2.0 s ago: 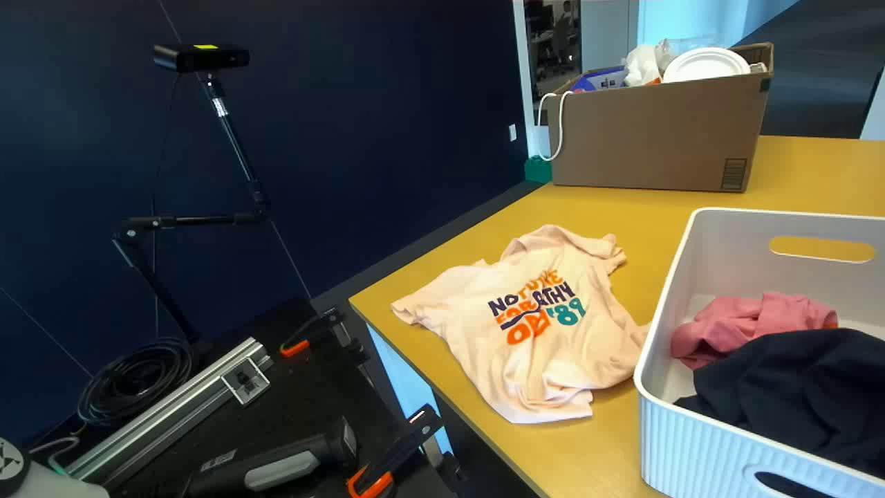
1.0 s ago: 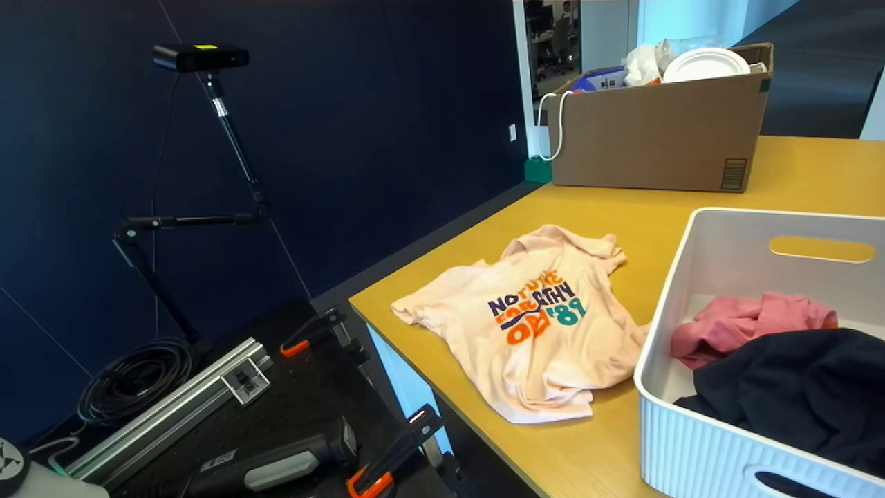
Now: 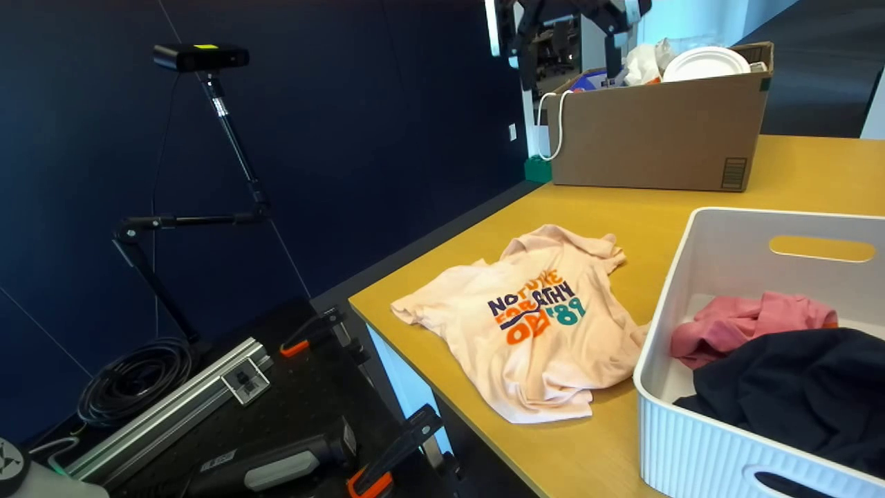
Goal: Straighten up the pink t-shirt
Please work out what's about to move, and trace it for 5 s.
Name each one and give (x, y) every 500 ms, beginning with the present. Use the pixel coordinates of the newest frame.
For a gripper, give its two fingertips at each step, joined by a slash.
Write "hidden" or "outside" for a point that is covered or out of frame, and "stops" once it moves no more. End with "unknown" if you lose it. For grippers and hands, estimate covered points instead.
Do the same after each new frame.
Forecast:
gripper: (615, 76)/(536, 89) (596, 148)/(539, 150) (578, 166)/(524, 166) (588, 161)/(530, 161) (545, 230)/(495, 224) (545, 268)/(497, 272) (570, 236)/(521, 248) (589, 226)/(542, 240) (554, 253)/(513, 262) (535, 275)/(496, 282) (533, 257)/(495, 263)

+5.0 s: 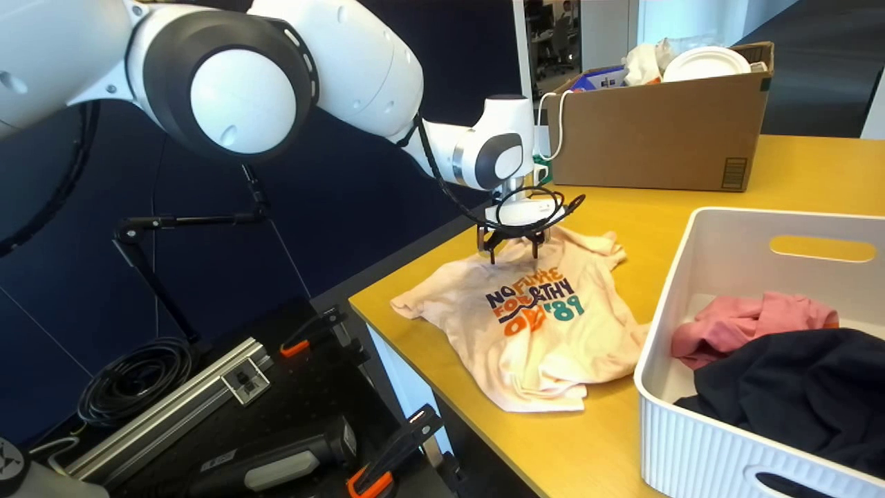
gripper: (533, 257)/(495, 263) (542, 252)/(502, 252) (536, 268)/(497, 267) (545, 273)/(505, 271) (555, 270)/(516, 266) (562, 264)/(524, 257) (574, 256)/(536, 247) (556, 264)/(520, 255) (543, 249)/(508, 241) (523, 263)/(490, 251) (519, 305)/(484, 286)

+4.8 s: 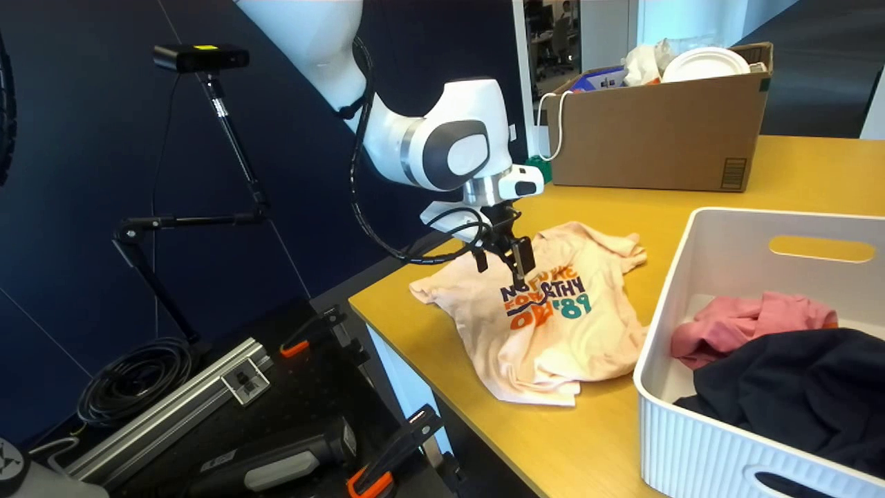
light pink printed t-shirt: (539, 306) (539, 306) (539, 304) (539, 303) (541, 297) (542, 295) (545, 294) (552, 291) (563, 286) (568, 278) (568, 274)
gripper: (519, 286)/(485, 270) (524, 317)/(487, 298) (533, 321)/(493, 304) (536, 317)/(495, 303) (548, 296)/(508, 284) (550, 291)/(511, 279) (560, 295)/(520, 282) (577, 296)/(537, 284) (593, 292)/(551, 279) (591, 279)/(551, 269) (579, 250)/(540, 243)

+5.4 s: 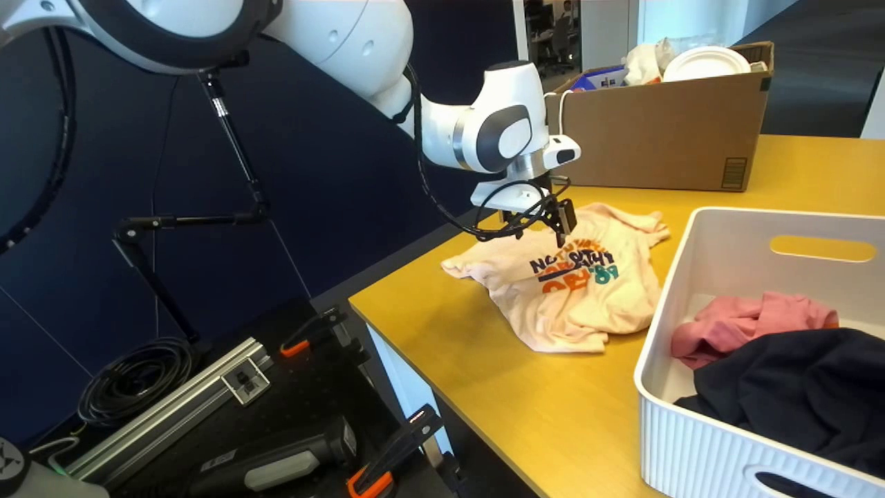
gripper: (560, 245)/(522, 238) (554, 247)/(515, 240) (538, 266)/(497, 269) (530, 298)/(481, 303) (535, 349)/(476, 356) (551, 345)/(490, 357) (551, 343)/(495, 357) (574, 332)/(518, 347) (584, 332)/(530, 345) (584, 341)/(533, 353) (567, 351)/(542, 356)

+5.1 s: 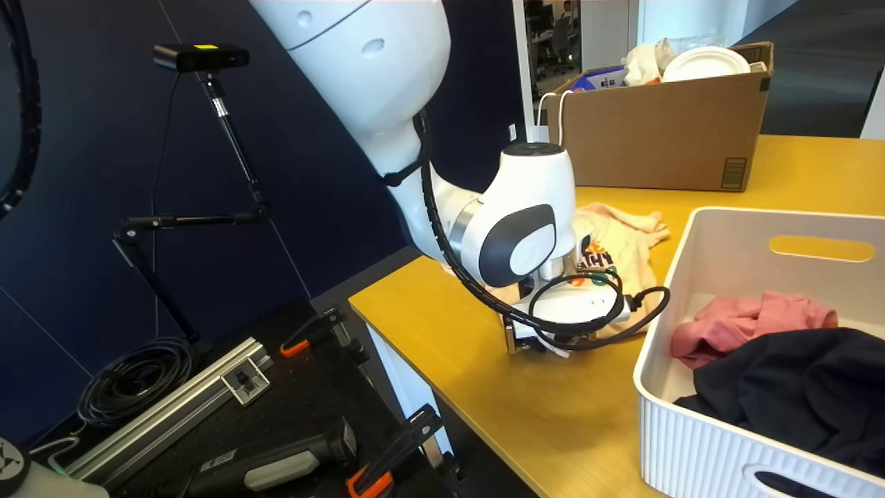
light pink printed t-shirt: (568, 274) (564, 274) (543, 277) (528, 280) (519, 284) stops
gripper: (559, 354)/(542, 357) (528, 355)/(528, 355) (474, 345)/(474, 345) (439, 331)/(439, 331) (423, 325)/(420, 325) (421, 322)/(394, 319) (458, 295)/(412, 287) (528, 298)/(476, 282) (538, 317)/(488, 296) (545, 333)/(498, 309) (552, 344)/(507, 319)

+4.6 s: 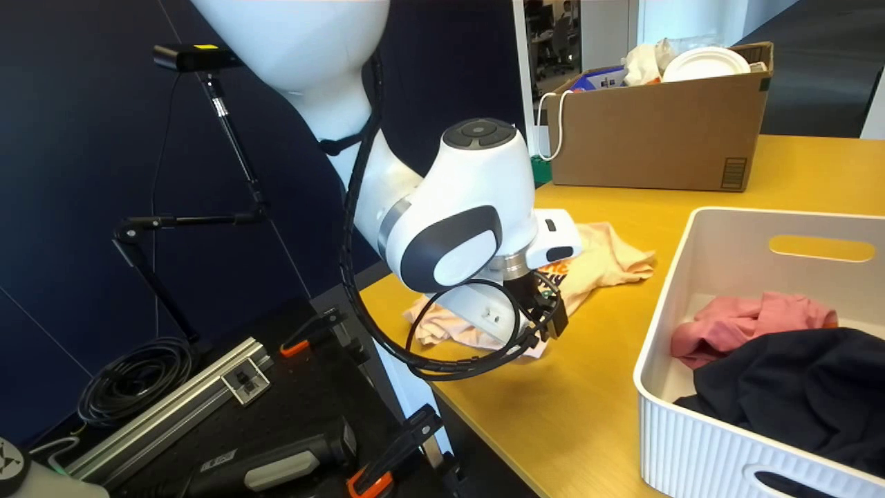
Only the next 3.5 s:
light pink printed t-shirt: (519, 284) (519, 284) (519, 284) (513, 290) (511, 298) (510, 319) (510, 327) (510, 329)
gripper: (544, 336)/(498, 312) (552, 345)/(509, 320) (536, 342)/(518, 332) (519, 348)/(515, 346) (527, 352)/(523, 350) (561, 381)/(550, 375) (574, 374)/(532, 353) (544, 300)/(493, 284)

